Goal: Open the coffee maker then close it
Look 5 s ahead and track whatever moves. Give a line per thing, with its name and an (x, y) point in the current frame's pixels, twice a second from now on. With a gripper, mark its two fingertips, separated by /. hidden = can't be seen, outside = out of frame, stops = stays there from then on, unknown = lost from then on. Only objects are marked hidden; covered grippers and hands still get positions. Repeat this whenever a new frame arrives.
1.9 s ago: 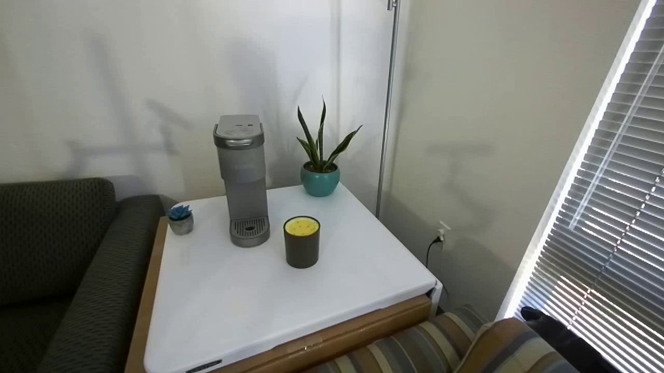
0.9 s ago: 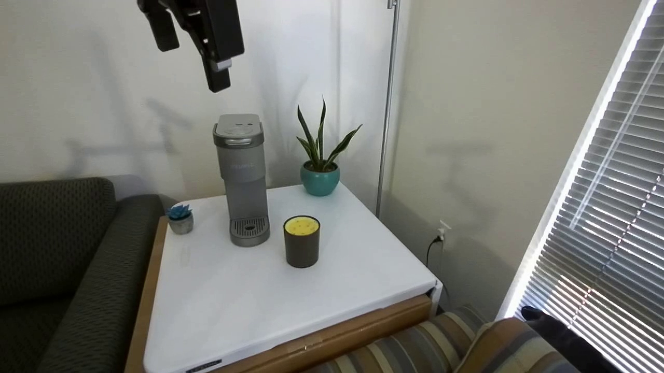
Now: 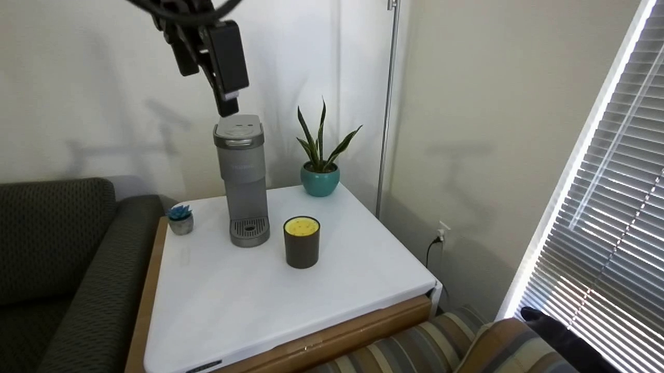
gripper: (231, 111)/(192, 76) (242, 121)/(210, 85) (246, 156)/(223, 116) (246, 179)/(229, 142) (253, 166)/(246, 151) (256, 156)/(256, 156) (255, 155)/(255, 154) (250, 152)/(250, 152) (247, 152)/(247, 151) (246, 158)/(246, 158) (242, 155)/(242, 154)

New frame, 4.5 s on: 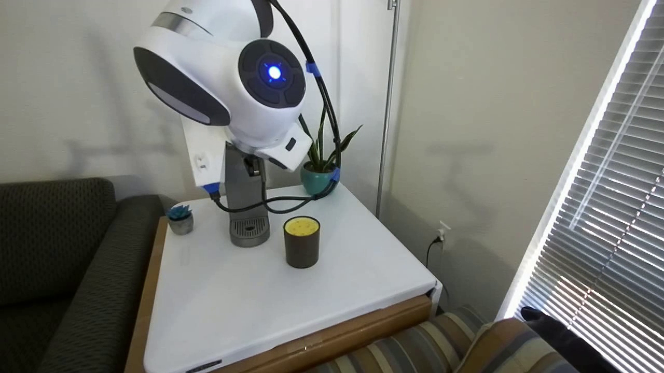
gripper: (246, 158)/(246, 158) (242, 154)/(242, 154) (241, 153)/(241, 153) (243, 152)/(243, 151) (247, 144)/(247, 144) (250, 138)/(250, 137) (250, 134)/(250, 134) (249, 133)/(249, 132) (251, 126)/(251, 126) (256, 120)/(256, 120) (257, 122)/(257, 122)

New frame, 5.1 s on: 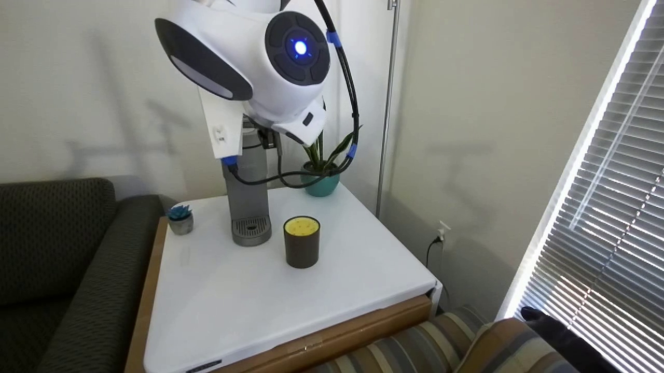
gripper: (259, 129)/(259, 128) (258, 135)/(258, 135) (248, 131)/(248, 131) (247, 130)/(247, 130) (248, 123)/(248, 123) (249, 117)/(249, 117) (248, 110)/(248, 110) (245, 105)/(245, 105) (244, 100)/(244, 100) stops

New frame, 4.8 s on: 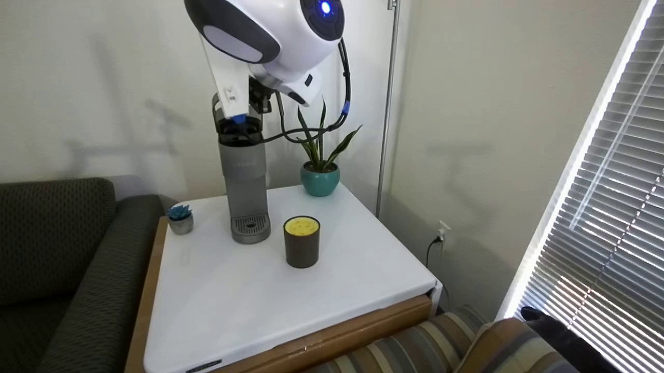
gripper: (245, 98)/(245, 98) (245, 94)/(245, 93) (247, 88)/(247, 87) (249, 86)/(249, 85) (252, 82)/(251, 82) (253, 81)/(253, 80) (251, 79)/(250, 79) (240, 79)/(240, 79) (233, 81)/(233, 80) stops

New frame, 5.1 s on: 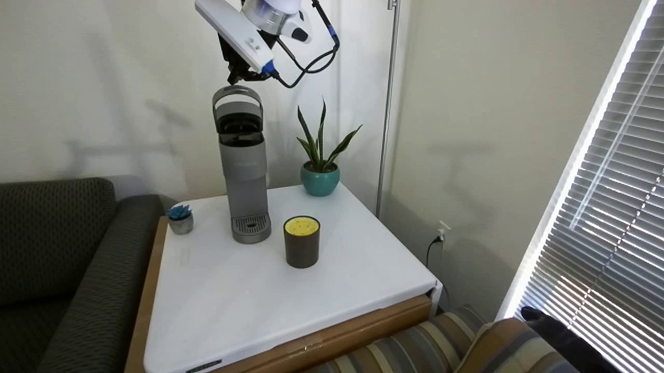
gripper: (234, 85)/(233, 84) (236, 80)/(236, 80) (234, 91)/(234, 91) (239, 90)/(239, 89) (237, 82)/(237, 81) (235, 86)/(235, 85) (234, 95)/(234, 94) (229, 109)/(229, 109) (226, 119)/(226, 119) (231, 117)/(231, 117) (231, 125)/(231, 125)

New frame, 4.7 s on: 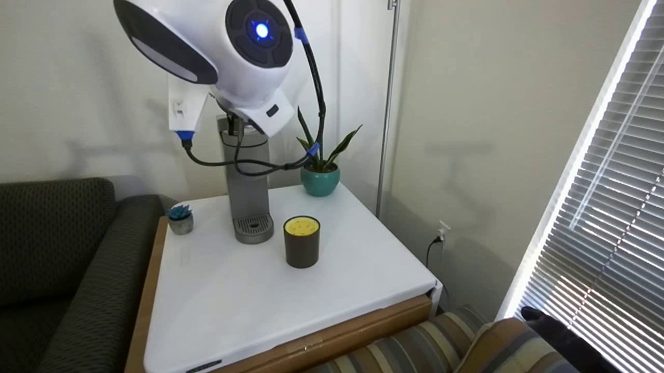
gripper: (232, 118)/(232, 117) (230, 132)/(230, 131) (229, 147)/(229, 147) (211, 105)/(211, 104) (213, 96)/(213, 96) (225, 112)/(225, 112) (236, 120)/(236, 120) (239, 121)/(239, 121) stops

